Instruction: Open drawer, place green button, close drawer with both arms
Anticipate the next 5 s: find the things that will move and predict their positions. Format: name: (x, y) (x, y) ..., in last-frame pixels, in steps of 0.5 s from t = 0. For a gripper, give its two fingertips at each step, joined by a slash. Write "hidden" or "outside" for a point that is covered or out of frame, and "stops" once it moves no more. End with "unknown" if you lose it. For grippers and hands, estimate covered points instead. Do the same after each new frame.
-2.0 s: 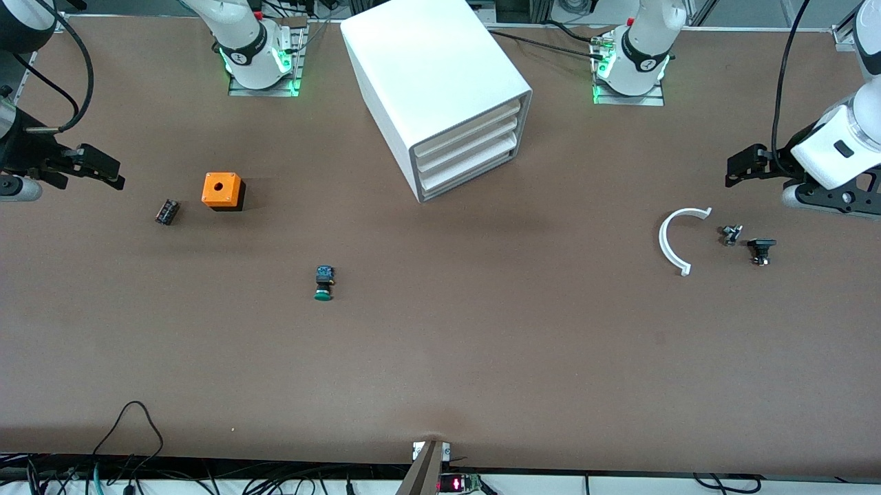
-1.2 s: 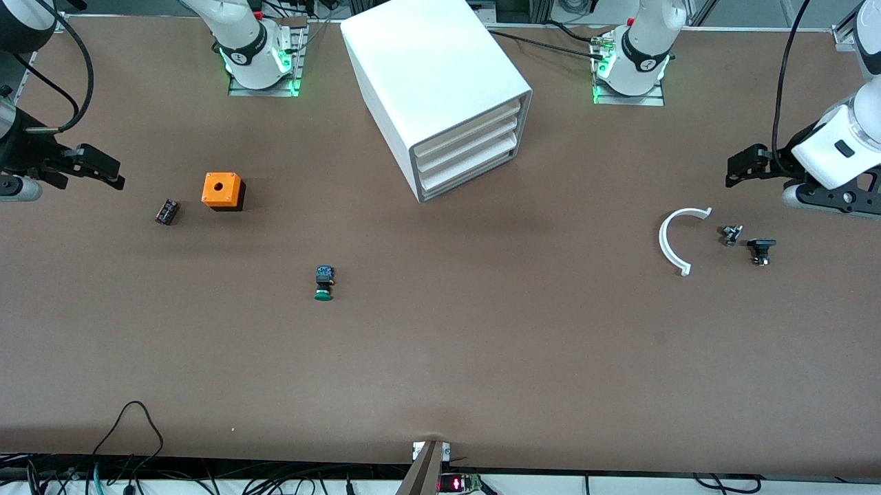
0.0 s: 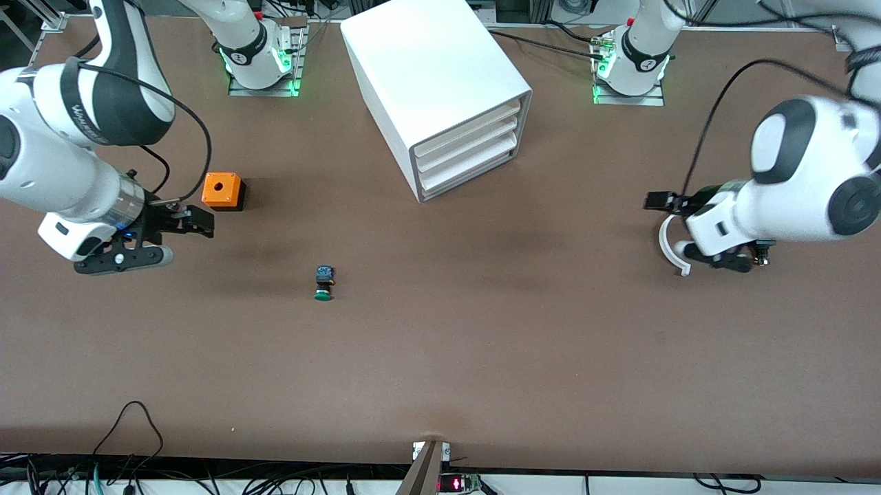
green push button: (324, 283) (324, 283) (324, 283) (324, 283) (324, 283) (324, 283) (324, 283) (323, 293) (362, 280) (435, 234) (466, 212)
white drawer: (449, 139) (449, 139) (449, 139) (449, 139) (460, 154) (484, 186) (489, 192) stops
robot's left gripper: (648, 203)/(688, 214) (546, 193)/(570, 201) (491, 170)/(510, 179) (476, 155)/(494, 163) (475, 154)/(483, 159) (515, 215)/(519, 217) (519, 228)/(534, 235) (583, 242)/(610, 261) (701, 184)/(743, 209) (719, 162)/(774, 175) (741, 171)/(793, 179)
robot's right gripper: (160, 240)/(208, 233) (208, 257)/(253, 247) (271, 272)/(311, 260) (290, 270)/(327, 265) (299, 272)/(335, 271) (307, 275)/(335, 275) (315, 280)/(331, 279) (311, 289)/(327, 285) (340, 284)/(355, 273) (421, 247)/(428, 231) (477, 210)/(475, 195)

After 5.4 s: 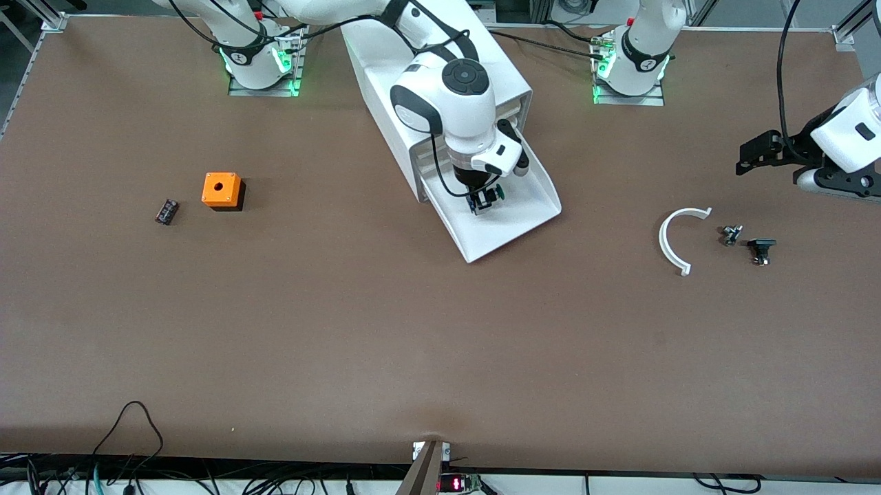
white drawer: (489, 193) (489, 193) (489, 193) (489, 193) (489, 193) (489, 193) (489, 193) (482, 184) (456, 148) (449, 139) (449, 139)
robot's left gripper: (738, 171)/(790, 180) (738, 171)/(791, 180) (739, 171)/(792, 180) (739, 171)/(792, 180) (729, 182)/(781, 192) (651, 229)/(696, 238) (553, 269)/(591, 271) (501, 247)/(535, 247) (470, 199)/(503, 200) (465, 176)/(498, 178) (476, 196)/(511, 197)
robot's right gripper: (479, 213)/(473, 200) (483, 211)/(476, 198) (486, 212)/(477, 191) (496, 212)/(485, 181) (469, 228)/(469, 191) (399, 259)/(425, 218) (317, 287)/(359, 259) (256, 273)/(302, 264) (181, 257)/(228, 263) (83, 230)/(136, 241) (58, 184)/(112, 194)

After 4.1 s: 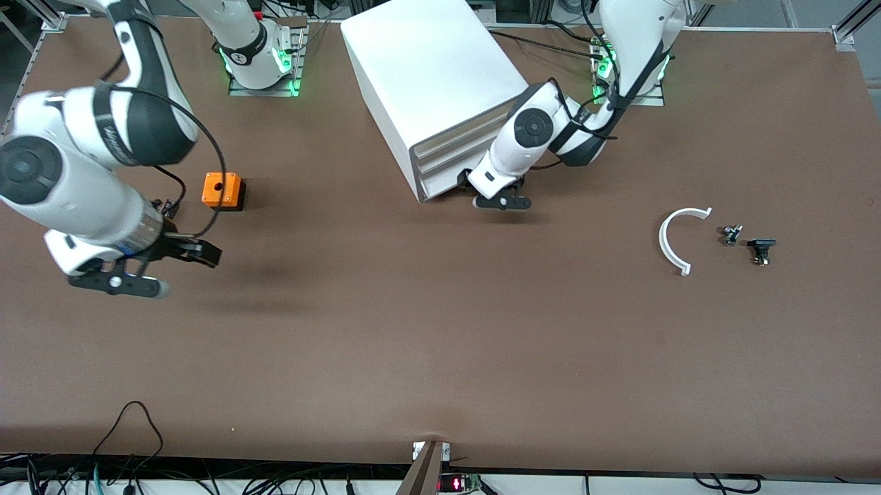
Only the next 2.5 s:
robot's left gripper: (465, 189)/(498, 190) (463, 173)/(497, 176) (492, 213)/(527, 215) (592, 238)/(632, 236) (687, 192)/(736, 192) (719, 175)/(775, 174)
robot's right gripper: (163, 255)/(211, 263) (65, 224)/(119, 235) (61, 178)/(115, 186) (56, 156)/(110, 161) (57, 160)/(111, 164) (61, 164)/(115, 168)

